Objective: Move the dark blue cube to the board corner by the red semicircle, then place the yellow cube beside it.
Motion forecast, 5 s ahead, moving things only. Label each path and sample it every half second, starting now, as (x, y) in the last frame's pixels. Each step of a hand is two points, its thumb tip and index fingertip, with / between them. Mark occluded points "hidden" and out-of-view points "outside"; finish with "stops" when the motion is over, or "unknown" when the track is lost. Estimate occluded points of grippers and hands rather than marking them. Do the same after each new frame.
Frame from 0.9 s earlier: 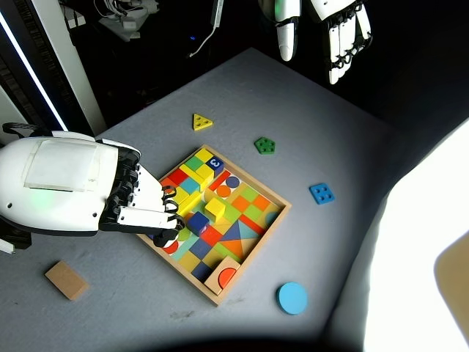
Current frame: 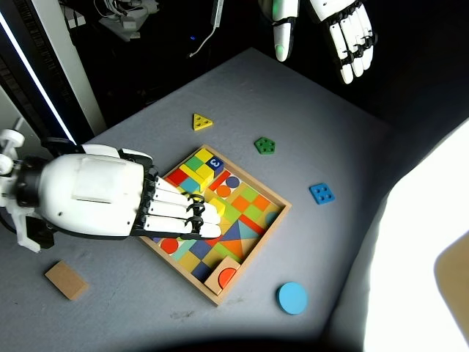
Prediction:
left robot hand: (158, 177)/(208, 208) (170, 186)/(215, 209) (182, 194)/(222, 210) (192, 203)/(225, 212) (192, 214)/(215, 220) (191, 218)/(210, 224) (191, 227)/(213, 238) (191, 245)/(212, 257) (190, 250)/(212, 261) (193, 248)/(217, 261) (210, 214)/(236, 240)

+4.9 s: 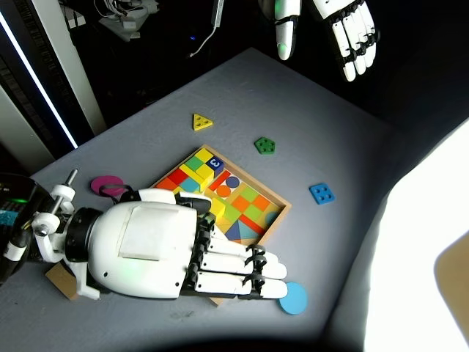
yellow cube: (215, 210) hidden hidden hidden hidden hidden hidden hidden hidden (215, 256) (215, 256)
left robot hand: (210, 223)/(236, 250) (207, 177)/(236, 201) (204, 187)/(230, 205) (202, 198)/(225, 210) (203, 211)/(226, 224) (204, 224)/(226, 238) (203, 230)/(225, 244) (201, 236)/(224, 250) (205, 235)/(229, 254) (185, 217)/(219, 254) (147, 190)/(175, 235)
right robot hand: (284, 57)/(350, 79) (284, 57)/(353, 78) (284, 57)/(353, 78) (284, 57)/(353, 78) (284, 57)/(353, 78) (284, 57)/(353, 78) (284, 57)/(353, 78) (284, 57)/(353, 78) (283, 58)/(352, 79) (283, 58)/(350, 80) (285, 58)/(338, 80)

